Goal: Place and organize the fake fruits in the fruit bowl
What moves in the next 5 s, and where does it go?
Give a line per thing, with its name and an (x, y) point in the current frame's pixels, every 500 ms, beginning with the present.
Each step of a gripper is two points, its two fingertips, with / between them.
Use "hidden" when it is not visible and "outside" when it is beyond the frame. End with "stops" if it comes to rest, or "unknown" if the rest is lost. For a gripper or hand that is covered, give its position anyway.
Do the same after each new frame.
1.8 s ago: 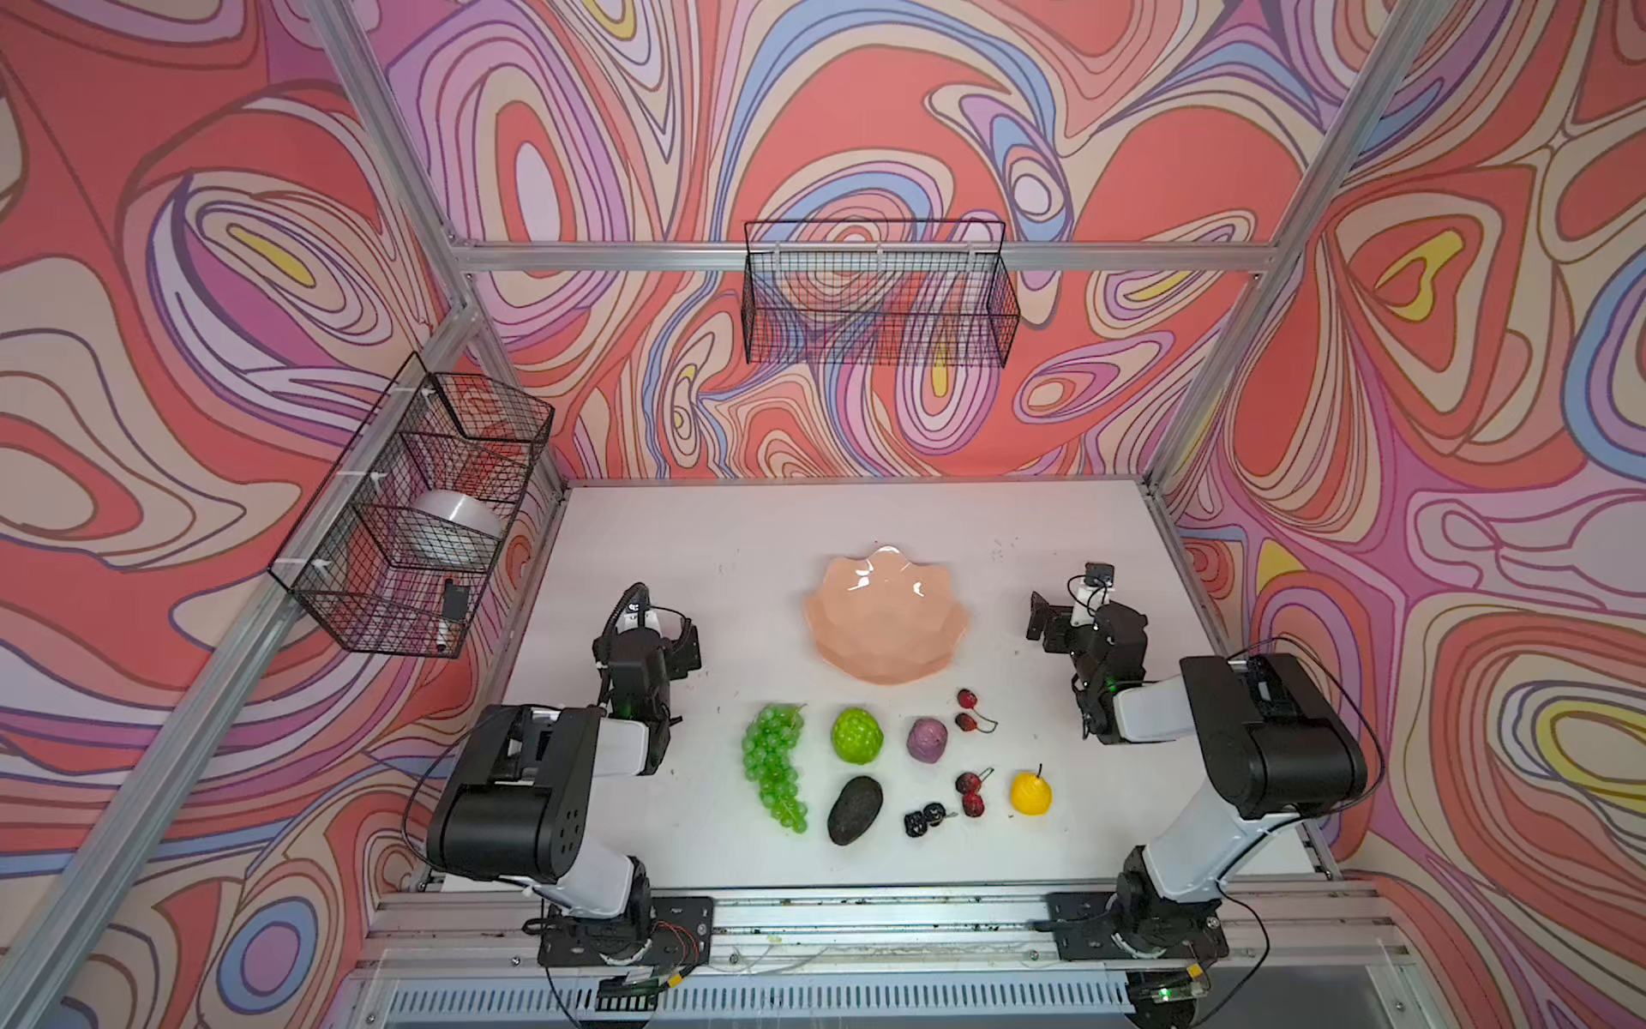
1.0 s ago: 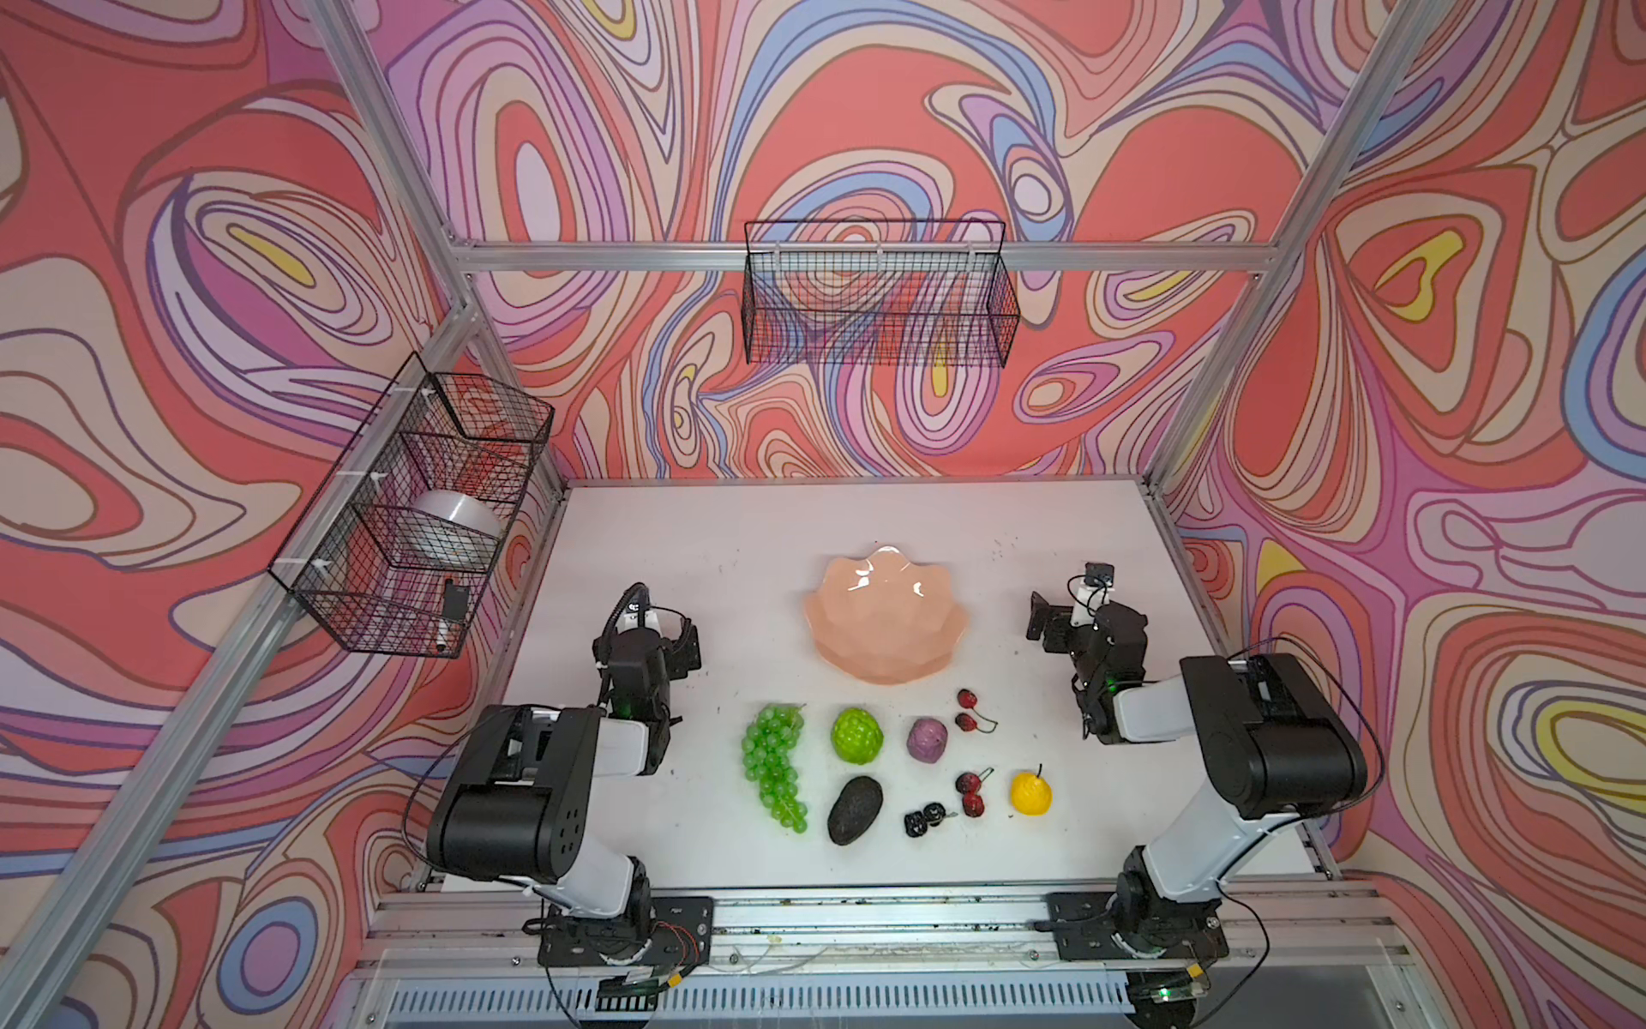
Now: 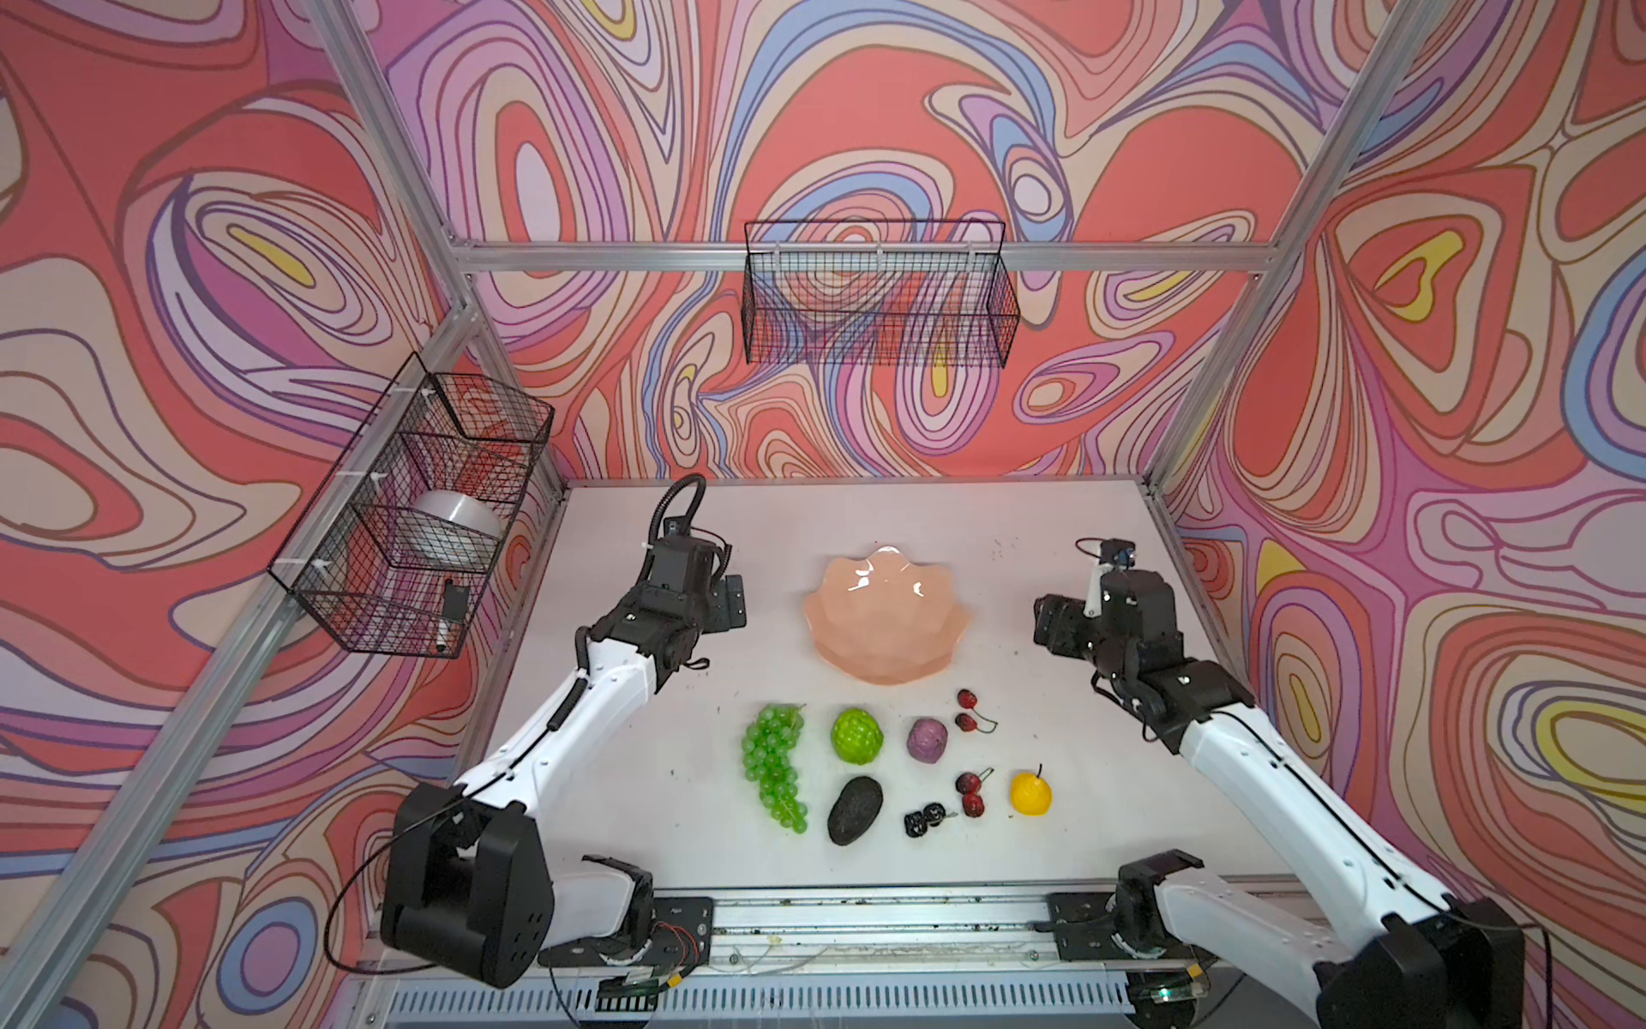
yellow pear: (1029, 792) (1029, 792) (1029, 792) (1029, 792) (1029, 792) (1029, 792) hidden hidden hidden hidden (895, 600)
robot's left gripper: (665, 598)/(730, 591) (695, 613)/(757, 602) (711, 619)/(771, 605) (712, 627)/(771, 613) (713, 626)/(772, 612) (712, 625)/(772, 611) (708, 625)/(767, 611) (690, 637)/(754, 622) (684, 650)/(748, 634) stops
robot's right gripper: (1037, 605)/(1087, 614) (991, 730)/(1049, 740) (1006, 789)/(1062, 804) (1004, 790)/(1048, 801) (1005, 787)/(1048, 796) (1012, 784)/(1047, 792) (988, 642)/(1022, 647) (895, 591)/(923, 589) (872, 595)/(898, 591) stops

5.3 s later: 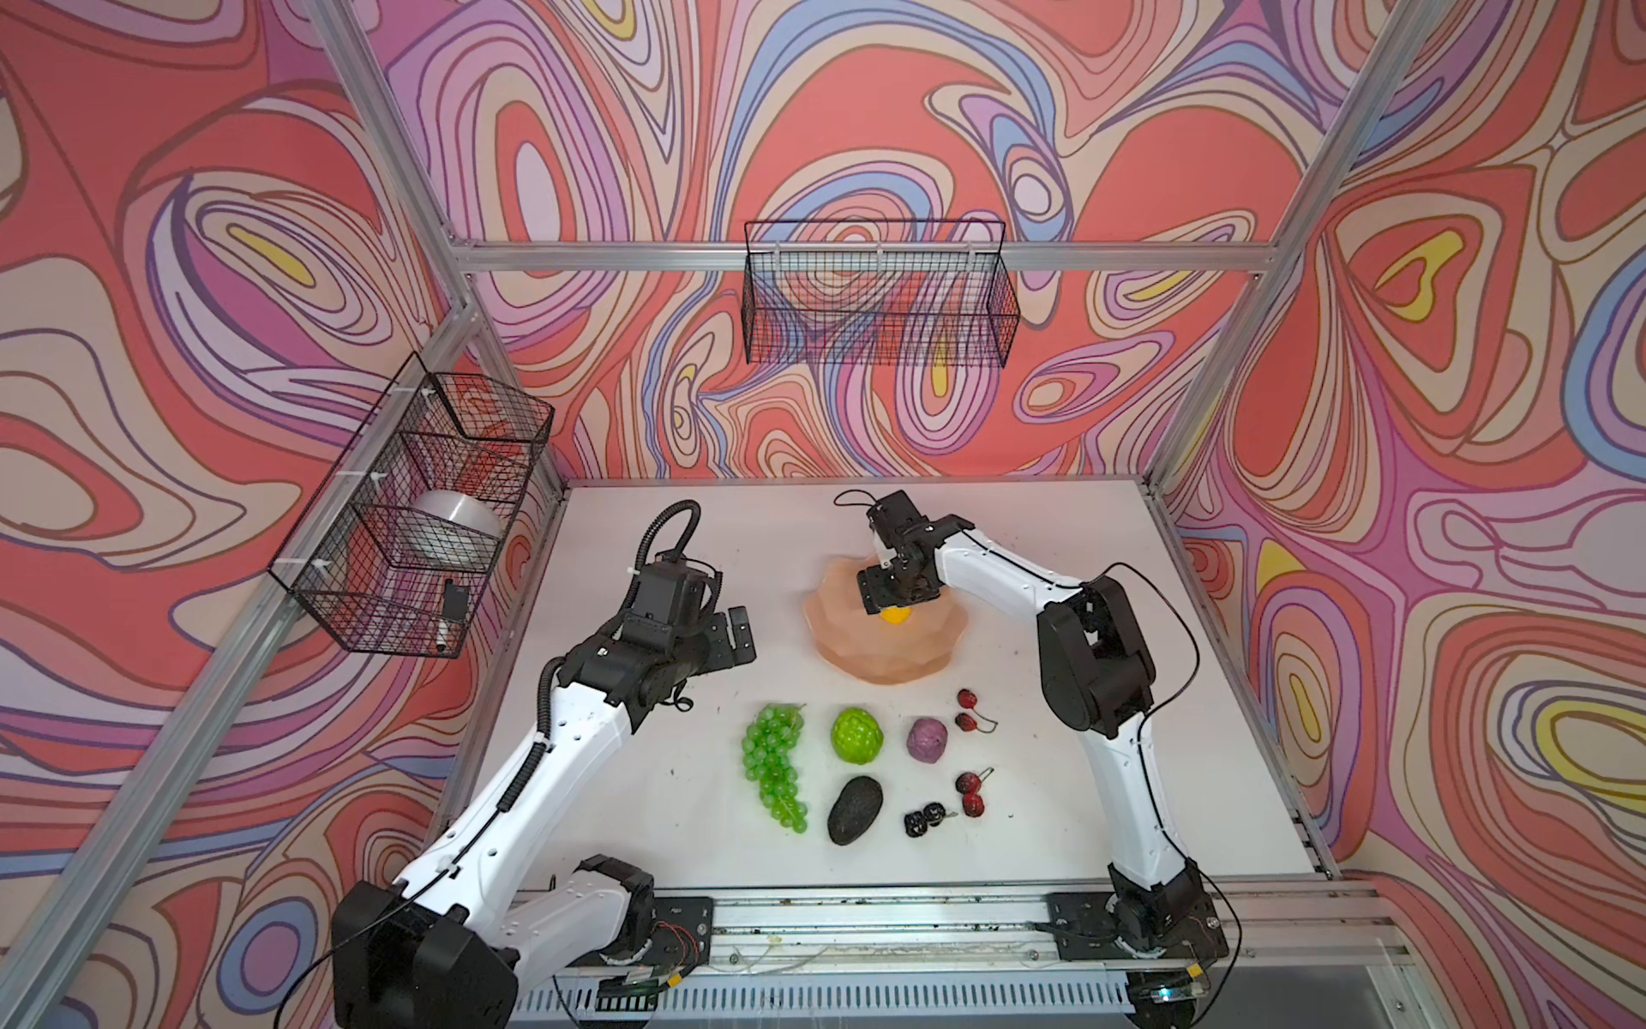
bumpy round green fruit: (856, 736) (856, 736) (856, 736) (855, 736) (856, 737) (859, 738) (856, 703) (851, 644) (854, 603) stops
robot's left gripper: (682, 645)/(747, 630) (715, 651)/(774, 638) (807, 691)/(867, 699) (823, 721)/(881, 731) (833, 732)/(886, 740) (841, 736)/(883, 742) (835, 735)/(877, 741) (835, 635)/(878, 635) (839, 596)/(879, 595) (843, 606)/(881, 603) (852, 609)/(890, 607)
robot's right gripper: (866, 603)/(905, 594) (866, 563)/(909, 551) (906, 589)/(953, 579) (941, 626)/(991, 617) (942, 626)/(992, 618) (942, 625)/(991, 618) (943, 626)/(993, 619) (945, 621)/(994, 615) (938, 613)/(984, 606) stops

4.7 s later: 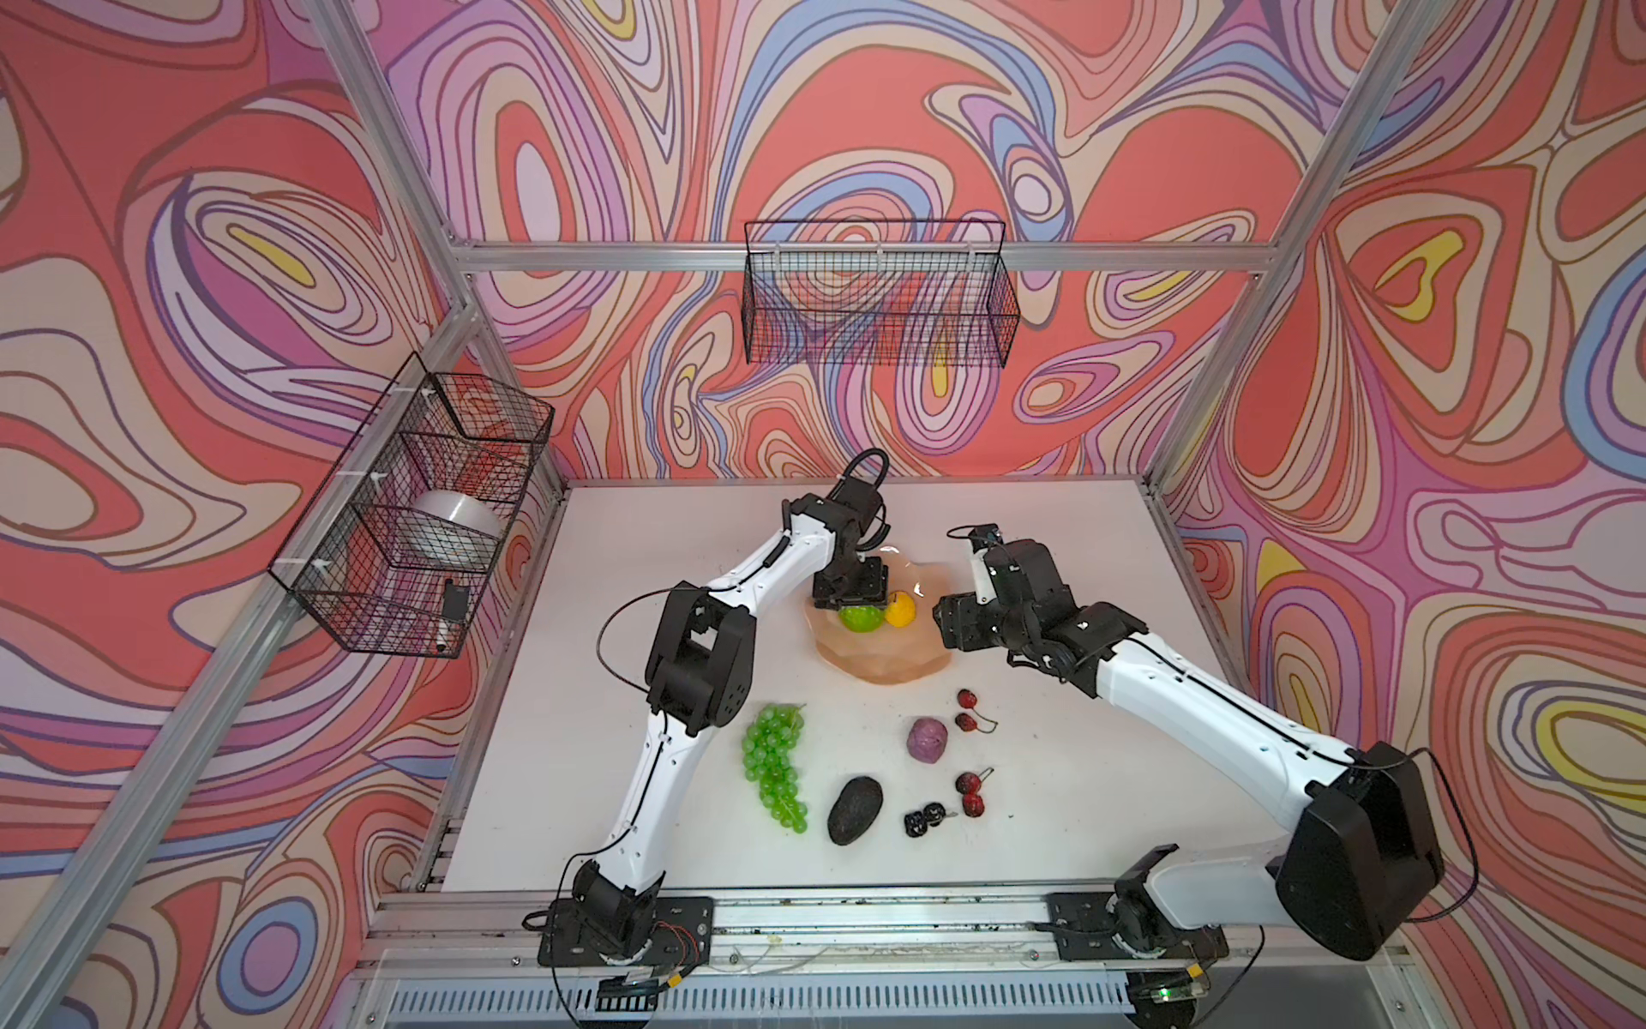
robot's left gripper: (847, 608)/(884, 606) (853, 607)/(892, 605) (851, 598)/(897, 596) (826, 586)/(875, 587) (781, 631)/(832, 634) (761, 673)/(813, 672) (762, 672)/(814, 670) (763, 674)/(814, 672) (763, 673)/(814, 672) (759, 672)/(811, 670) (751, 667)/(804, 664)
robot's right gripper: (935, 612)/(980, 605) (932, 614)/(977, 606) (927, 622)/(974, 612) (922, 631)/(966, 621) (918, 693)/(962, 679) (907, 750)/(953, 731) (905, 751)/(948, 733) (904, 743)/(938, 729) (900, 746)/(934, 732) (906, 721)/(937, 708) (907, 629)/(937, 617)

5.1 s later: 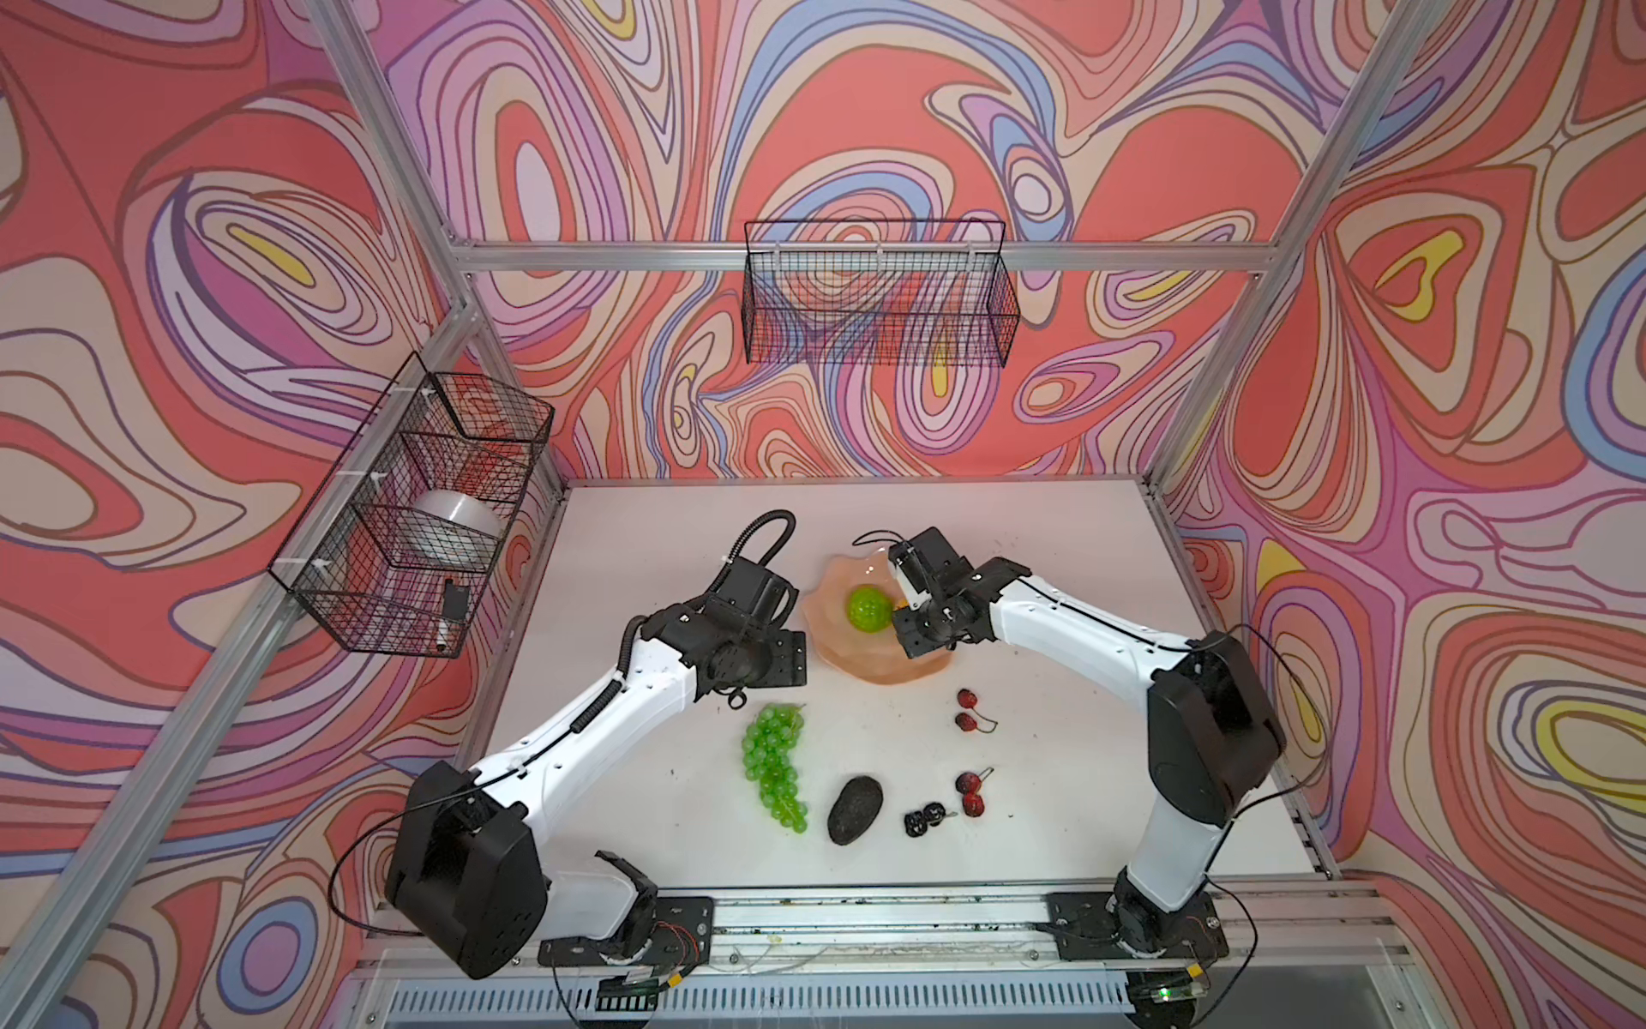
dark avocado: (854, 810) (854, 810) (854, 810) (854, 810) (854, 810) (854, 810) (854, 810) (854, 810) (863, 705) (876, 642) (872, 639)
robot's left gripper: (749, 667)/(802, 664) (746, 671)/(799, 668) (742, 672)/(798, 669) (742, 683)/(805, 680) (787, 743)/(844, 757) (827, 791)/(877, 820) (840, 796)/(881, 818) (846, 799)/(876, 814) (853, 690)/(885, 693) (870, 632)/(898, 628) (861, 630)/(889, 631)
robot's right gripper: (901, 638)/(930, 625) (897, 646)/(924, 633) (891, 639)/(919, 626) (880, 632)/(923, 611) (884, 602)/(930, 583) (920, 621)/(970, 605) (935, 631)/(988, 617) stops

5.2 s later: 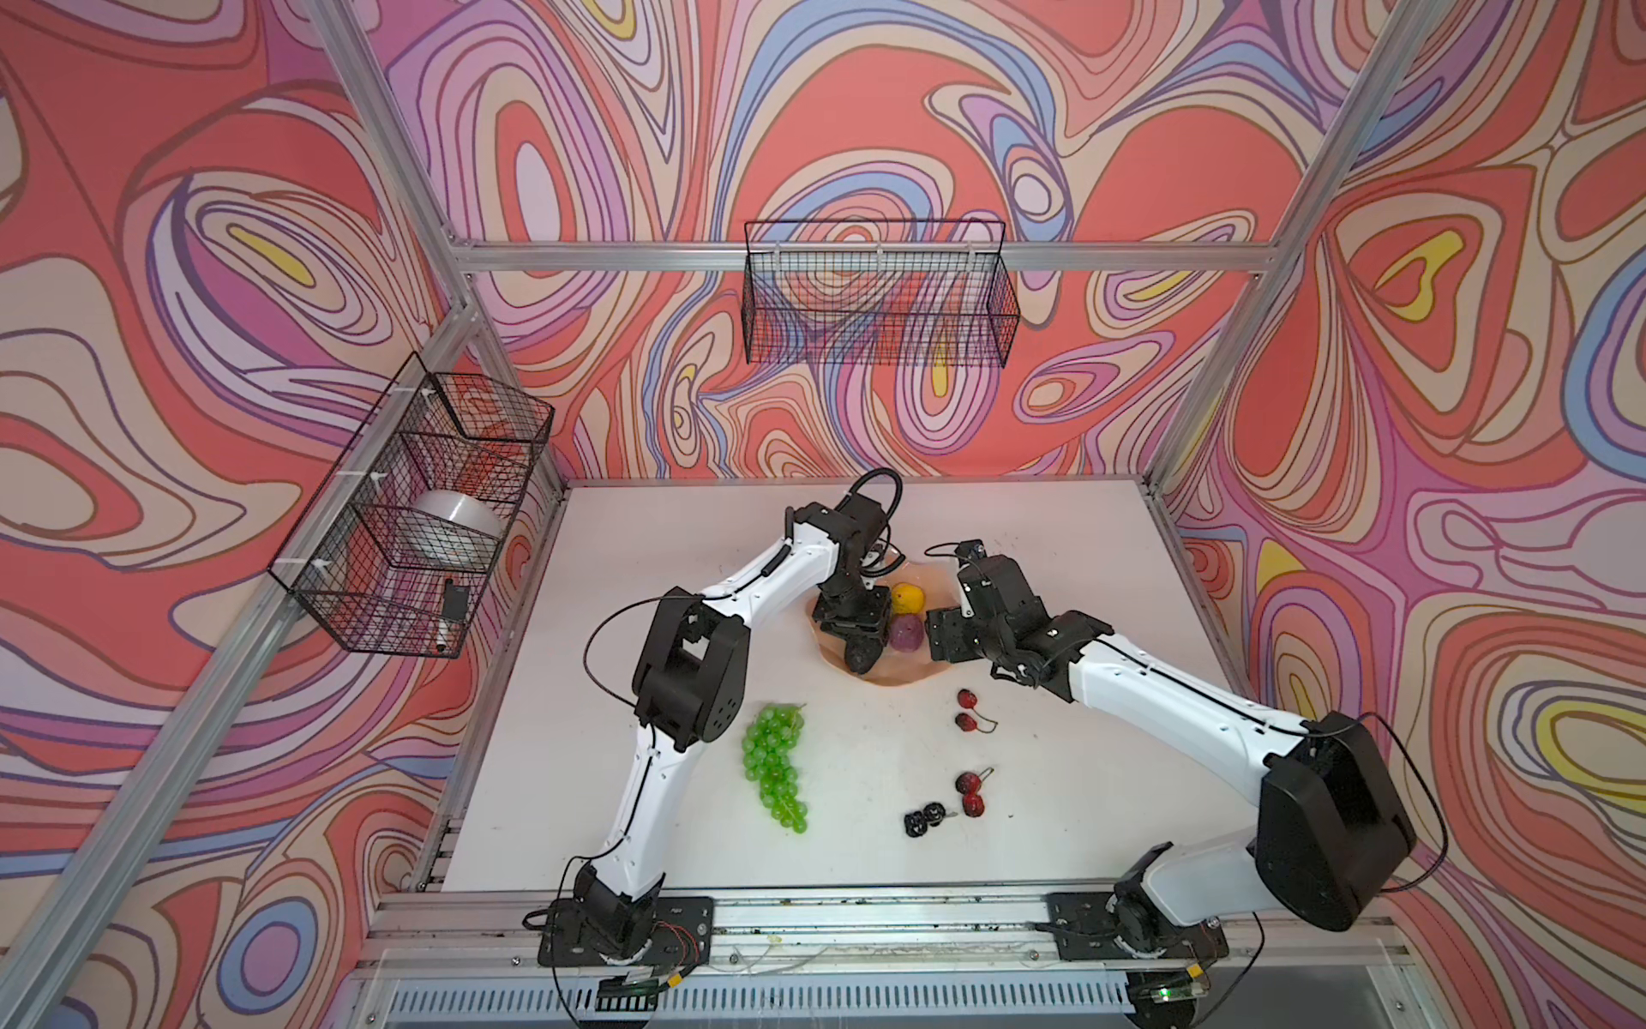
robot's left gripper: (858, 641)/(886, 644) (872, 643)/(899, 649) (873, 636)/(910, 645) (862, 622)/(905, 635) (793, 638)/(832, 641) (775, 689)/(811, 688) (795, 712)/(825, 721) (790, 714)/(815, 724) (787, 709)/(803, 716) (787, 708)/(787, 708) (785, 679)/(786, 679)

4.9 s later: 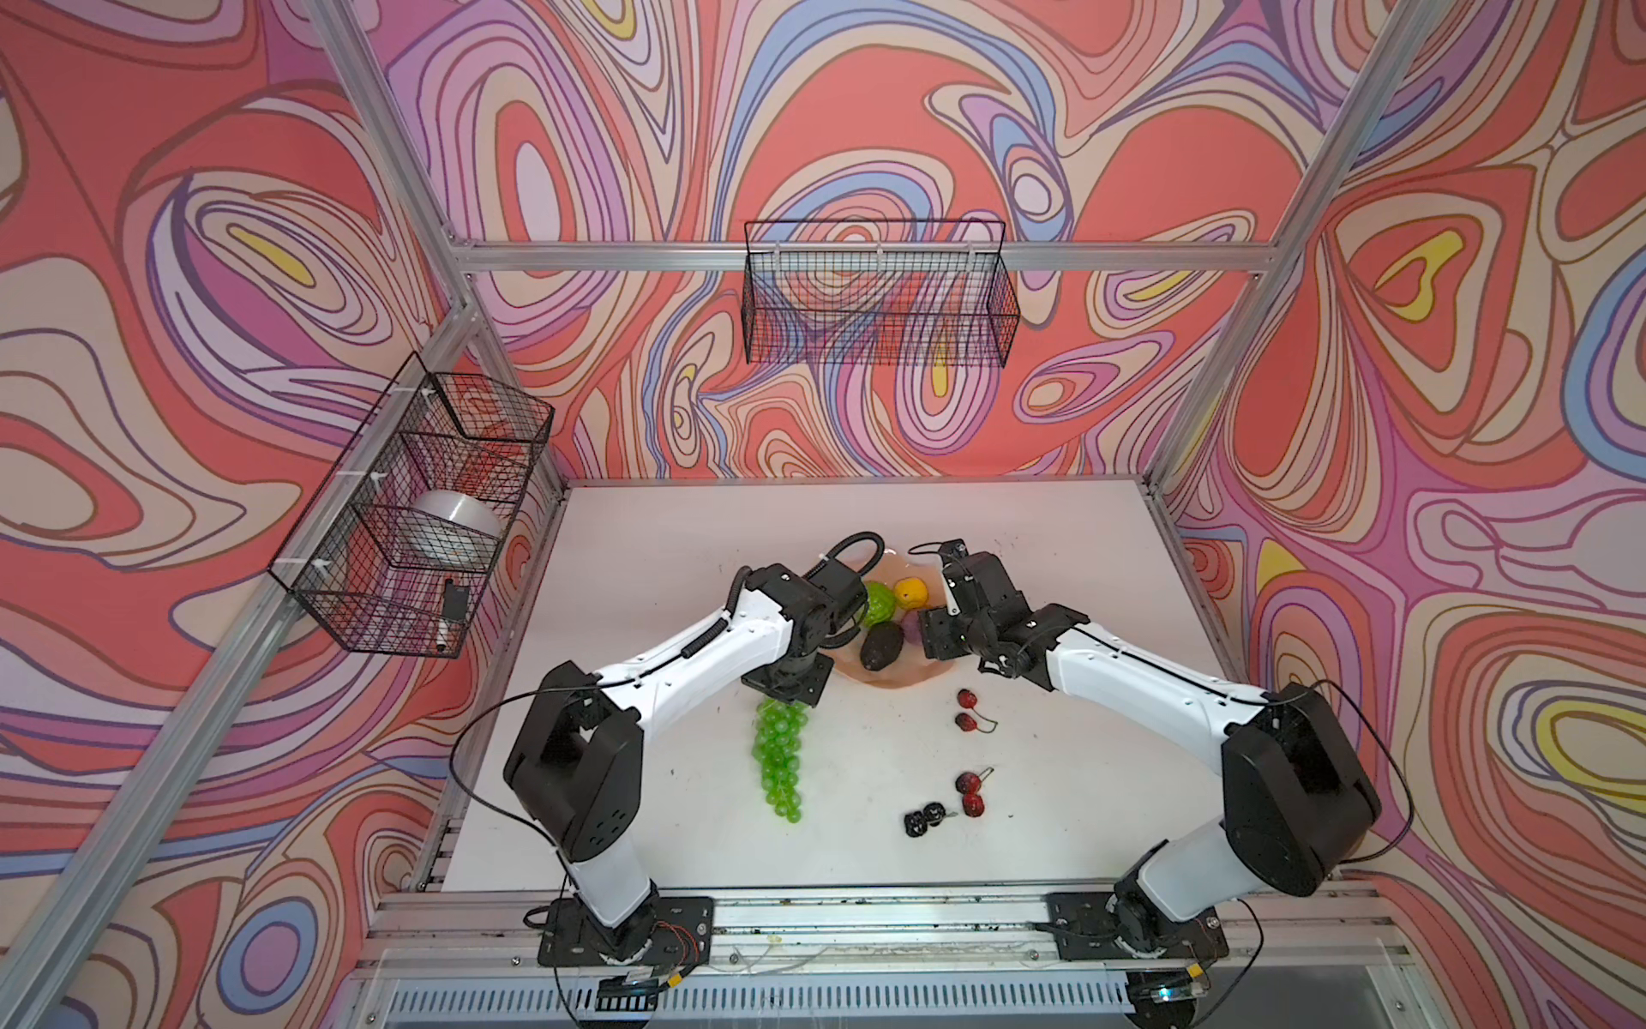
bunch of green grapes: (779, 754) (805, 674) (841, 617) (848, 636) (841, 638) (844, 633) stops
robot's left gripper: (783, 693)/(783, 693) (812, 625)/(813, 625) (848, 585)/(848, 585) (855, 600)/(855, 600) (842, 599)/(842, 599) (842, 591)/(843, 591) (847, 583)/(852, 584) (839, 574)/(872, 579) (802, 580)/(848, 588) (780, 631)/(824, 633) (780, 630)/(823, 630)
robot's right gripper: (921, 625)/(963, 616) (921, 625)/(963, 616) (922, 624)/(965, 615) (927, 628)/(970, 619) (925, 626)/(968, 618) (924, 625)/(966, 616) (920, 623)/(963, 614) (920, 623)/(962, 614) (948, 644)/(992, 640) (979, 751)/(1019, 757) (970, 768)/(988, 772)

